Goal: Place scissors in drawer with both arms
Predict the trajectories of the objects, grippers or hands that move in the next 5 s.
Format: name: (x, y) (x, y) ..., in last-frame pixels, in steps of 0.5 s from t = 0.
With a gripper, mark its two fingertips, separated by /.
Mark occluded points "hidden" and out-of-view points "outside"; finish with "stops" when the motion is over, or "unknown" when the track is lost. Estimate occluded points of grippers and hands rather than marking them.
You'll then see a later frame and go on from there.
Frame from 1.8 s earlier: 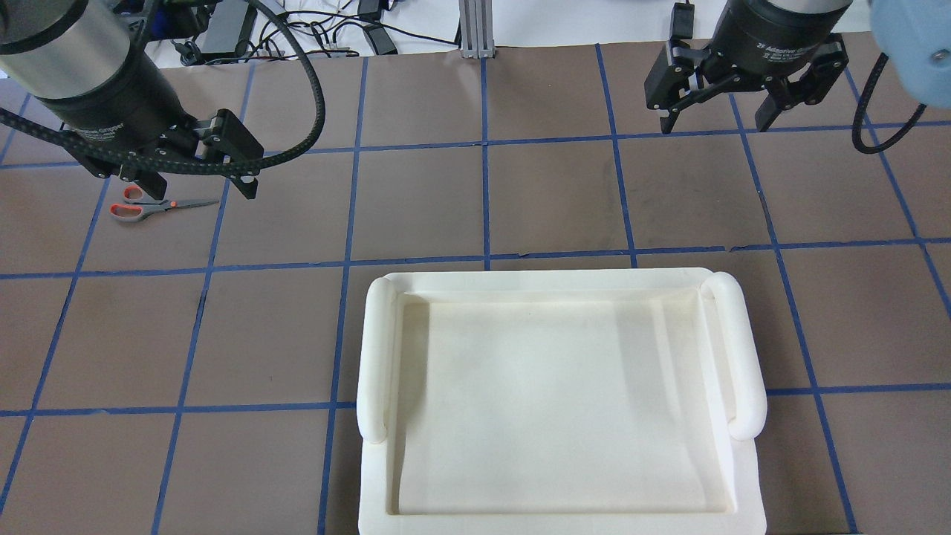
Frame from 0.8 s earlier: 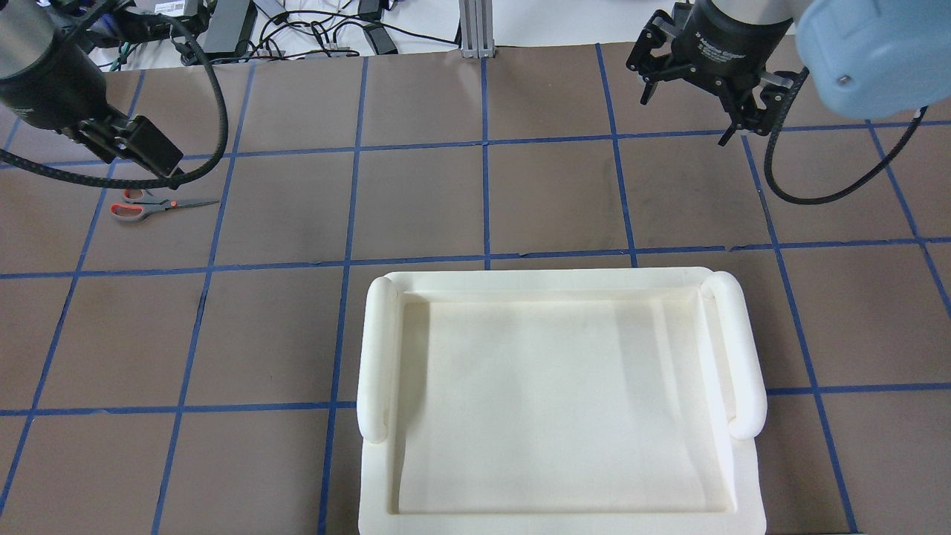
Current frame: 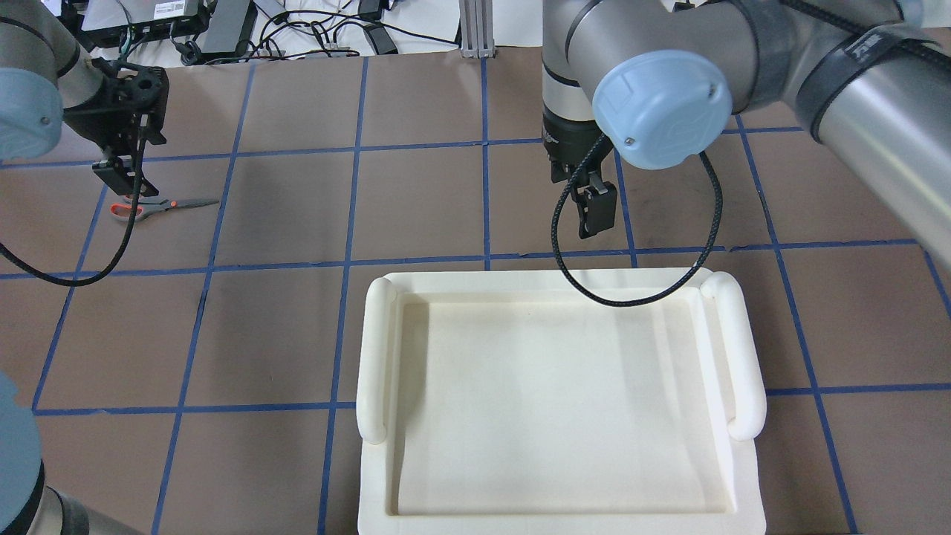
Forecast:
orange-handled scissors: (157, 204) (157, 204) (157, 204) (157, 204) (157, 204) (157, 204) (153, 205) (147, 197) (144, 186) (149, 178) (154, 170)
robot's left gripper: (163, 146)/(156, 193) (153, 157)/(135, 199) (161, 180)/(143, 216) (163, 188)/(147, 223) (170, 189)/(157, 224) (170, 195)/(160, 222) (162, 200)/(157, 216) (156, 194)/(151, 209) (151, 180)/(146, 196) (157, 172)/(152, 188) (163, 164)/(159, 181)
robot's right gripper: (563, 182)/(589, 233) (530, 217)/(547, 265) (521, 234)/(536, 279) (525, 244)/(537, 288) (525, 250)/(533, 293) (526, 256)/(532, 298) (526, 260)/(532, 302) (526, 263)/(532, 304) stops

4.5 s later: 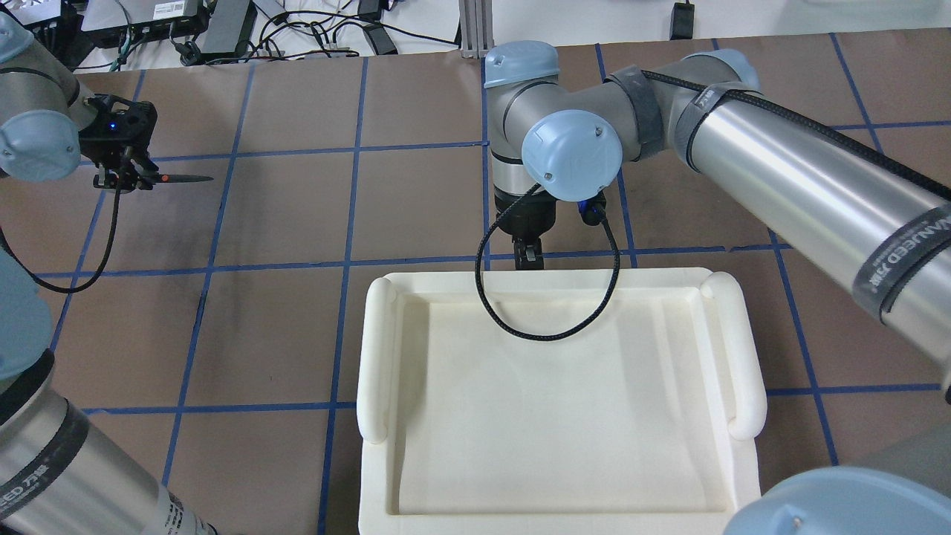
orange-handled scissors: (149, 178) (154, 170) (169, 166) (185, 163) (207, 159) (224, 156) (238, 160) (246, 167) (249, 172) (255, 172) (263, 169)
wooden drawer with white handle: hidden hidden hidden (533, 324) (533, 319) (530, 308) (531, 297) (532, 289) (532, 282) (532, 276) (532, 270)
robot's left gripper: (157, 172)/(152, 188) (162, 165)/(158, 181) (179, 163)/(174, 179) (191, 158)/(186, 175) (216, 152)/(210, 169) (232, 150)/(228, 168) (247, 153)/(244, 171) (251, 161)/(248, 179) (253, 168)/(250, 185) (265, 167)/(263, 184) (272, 163)/(269, 180)
robot's right gripper: (527, 270)/(533, 310) (527, 271)/(533, 311) (518, 245)/(526, 288) (516, 229)/(527, 272) (518, 217)/(532, 261) (514, 206)/(528, 247) (514, 198)/(528, 239) (516, 189)/(529, 231) (515, 182)/(529, 223) (519, 176)/(533, 217) (518, 170)/(531, 211)

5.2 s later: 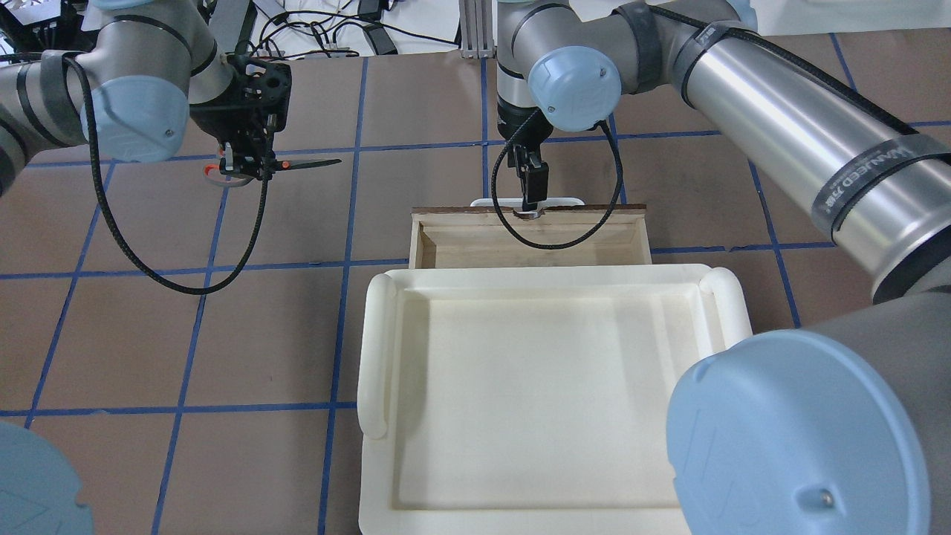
orange-handled scissors: (266, 168) (265, 167) (265, 167) (272, 167) (281, 169) (294, 170) (316, 172) (337, 174) (374, 188) (429, 215) (484, 242)
robot's left gripper: (272, 161)/(269, 179) (261, 160)/(258, 178) (266, 158)/(263, 177) (292, 158)/(289, 177) (296, 161)/(293, 180) (295, 164)/(292, 182) (300, 166)/(299, 184) (322, 164)/(320, 184) (400, 186)/(400, 207) (458, 220)/(462, 241) (486, 239)/(490, 259)
robot's right gripper: (517, 168)/(531, 208) (518, 164)/(532, 204) (521, 163)/(535, 202) (519, 156)/(534, 196) (519, 157)/(534, 195) (524, 145)/(541, 186) (552, 118)/(596, 155) (632, 99)/(703, 120) (703, 81)/(789, 94) (714, 91)/(802, 97) (718, 96)/(805, 101)

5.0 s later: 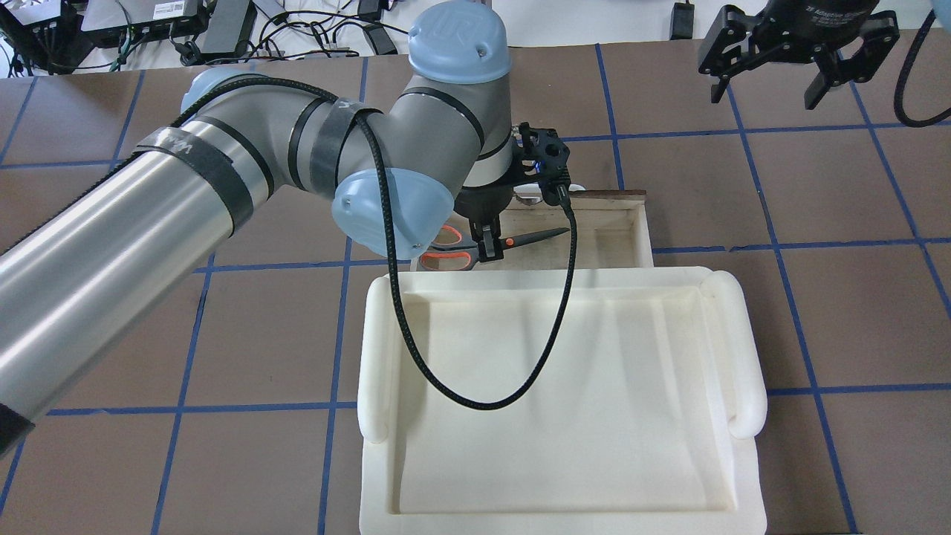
orange-handled scissors: (487, 244) (497, 251) (506, 257) (518, 263) (534, 268) stops
robot's left gripper: (486, 240)/(490, 260) (496, 249)/(500, 269) (505, 255)/(510, 274) (510, 261)/(514, 280) (538, 269)/(543, 290) (539, 259)/(546, 287) (525, 204)/(535, 235) (433, 163)/(449, 194) (315, 144)/(339, 173) (233, 149)/(290, 172) (207, 167)/(282, 168)
robot's right gripper: (718, 96)/(805, 102) (715, 99)/(802, 104) (708, 111)/(792, 108) (698, 118)/(781, 115) (697, 121)/(780, 118) (696, 121)/(778, 119) (695, 123)/(777, 120) (684, 129)/(767, 124) stops

